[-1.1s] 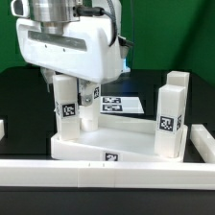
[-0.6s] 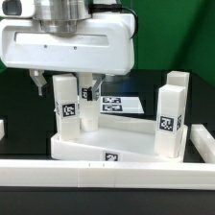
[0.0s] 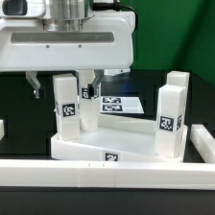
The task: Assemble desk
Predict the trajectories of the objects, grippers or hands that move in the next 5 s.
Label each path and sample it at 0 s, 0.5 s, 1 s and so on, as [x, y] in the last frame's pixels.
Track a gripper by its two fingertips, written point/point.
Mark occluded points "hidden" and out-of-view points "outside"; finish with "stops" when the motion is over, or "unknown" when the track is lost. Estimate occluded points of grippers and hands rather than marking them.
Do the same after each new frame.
gripper: [45, 98]/[87, 96] [56, 99]/[75, 97] [57, 98]/[75, 98] [60, 97]/[74, 100] [64, 97]/[71, 102] [55, 95]/[78, 104] [49, 99]/[86, 104] [46, 101]/[87, 102] [48, 98]/[83, 96] [56, 98]/[75, 97] [54, 96]/[72, 97]

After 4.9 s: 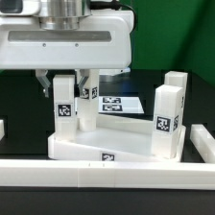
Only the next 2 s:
white desk leg: [64, 109] [64, 109] [70, 105] [73, 105] [73, 105]
white desk top: [118, 141] [117, 141] [124, 136] [126, 138] [126, 138]
gripper: [54, 97]/[73, 97] [54, 96]/[71, 98] [61, 93]/[75, 97] [63, 90]/[75, 96] [64, 81]/[89, 90]

